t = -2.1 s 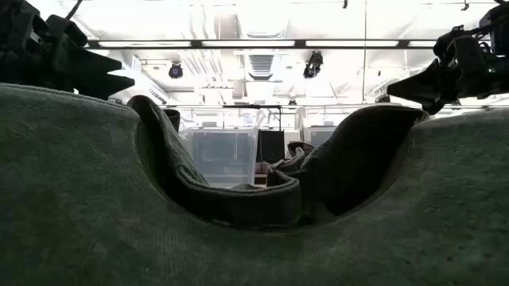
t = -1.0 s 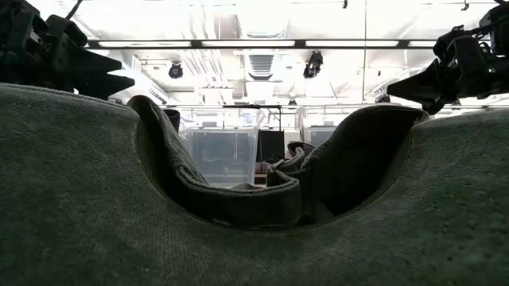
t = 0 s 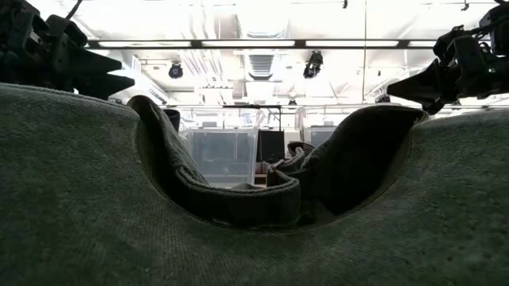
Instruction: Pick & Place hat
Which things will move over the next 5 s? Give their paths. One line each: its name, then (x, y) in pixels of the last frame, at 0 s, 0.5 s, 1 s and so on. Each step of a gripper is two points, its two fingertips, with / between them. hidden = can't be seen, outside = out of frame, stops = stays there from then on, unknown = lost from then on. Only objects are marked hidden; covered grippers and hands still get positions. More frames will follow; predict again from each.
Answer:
robot's right gripper: (387, 90)/(387, 91) (387, 89)/(387, 91) (387, 89)/(387, 91) (387, 89)/(387, 91) (397, 52)/(395, 55) (429, 26)/(428, 30) outside outside outside outside outside

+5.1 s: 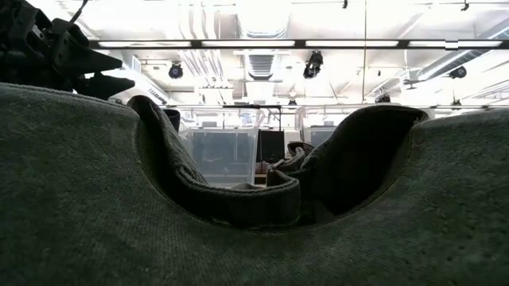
dark blue baseball cap: hidden hidden hidden hidden (469, 10) (439, 0) (382, 0) (358, 2) (349, 3) (343, 6) (335, 9)
robot's left gripper: (134, 87)/(124, 70) (134, 87)/(124, 69) (134, 87)/(124, 69) (134, 87)/(124, 69) (133, 88)/(124, 68) (135, 76)/(127, 51) (137, 47)/(128, 19) (153, 22)/outside (199, 30)/(198, 5) (221, 29)/(222, 4) (229, 31)/(232, 8)
robot's right gripper: outside outside outside outside outside outside outside outside outside outside/(383, 0) (375, 5)/(375, 5)

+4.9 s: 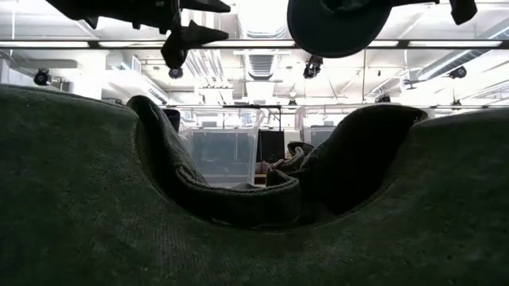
dark blue baseball cap: (340, 10) (325, 8) (321, 10) (320, 11) (307, 11) (284, 12) (273, 11) (273, 11) hidden hidden hidden
robot's left gripper: (227, 31)/(229, 7) (246, 22)/(253, 5) (259, 17)/(267, 1) (261, 9)/outside (261, 6)/outside (260, 16)/outside (261, 16)/(262, 15) (254, 28)/(254, 28) (247, 2)/(247, 1) outside outside
robot's right gripper: (379, 5)/(379, 5) (361, 3)/(361, 3) (359, 8)/(360, 8) (358, 11)/(358, 12) (342, 12)/(343, 12) outside outside outside (360, 18)/(367, 24) (371, 34)/(374, 34) (375, 48)/(379, 48)

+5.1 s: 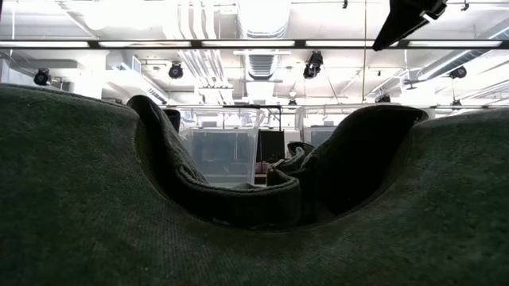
dark blue baseball cap: hidden hidden (232, 30) (220, 65) (218, 81) (220, 103) (220, 103) (220, 103) (220, 112) (218, 134) (217, 155)
robot's left gripper: outside outside (225, 49)/(225, 48) (212, 72)/(213, 72) (210, 91)/(210, 91) (209, 108)/(211, 106) (209, 108)/(211, 106) (208, 108)/(210, 106) (207, 109)/(212, 105) (200, 112)/(210, 104) (184, 98)/(194, 92)
robot's right gripper: (375, 48)/(379, 48) (374, 43)/(377, 43) (384, 24)/(387, 27) (389, 17)/(391, 20) stops

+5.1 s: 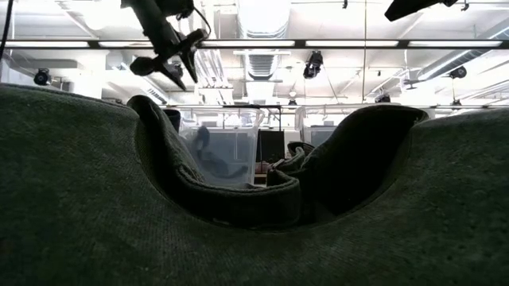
robot's left gripper: (184, 92)/(194, 86) (155, 92)/(166, 87) (91, 89)/(106, 89) outside/(16, 131) (4, 142)/(24, 148) (10, 144)/(33, 150) (22, 151)/(44, 156) (25, 156)/(47, 161) (35, 167)/(57, 169) (51, 164)/(67, 164) (57, 162)/(73, 162)

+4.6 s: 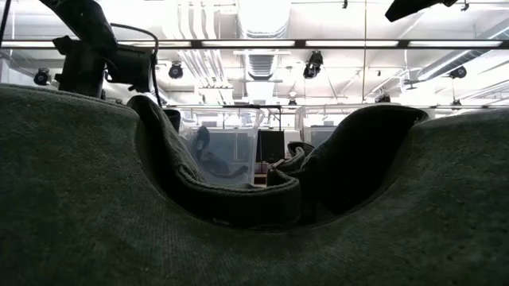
dark grey baseball cap: hidden hidden hidden hidden hidden (185, 45) hidden hidden hidden (224, 75) (222, 98)
robot's left gripper: (55, 162)/(72, 162) (54, 166)/(71, 165) (68, 166)/(69, 166) (61, 126)/(61, 126) (76, 71)/(76, 71) (127, 47)/(127, 47) outside outside (215, 15)/(215, 15) (190, 60)/(190, 60) (195, 86)/(195, 86)

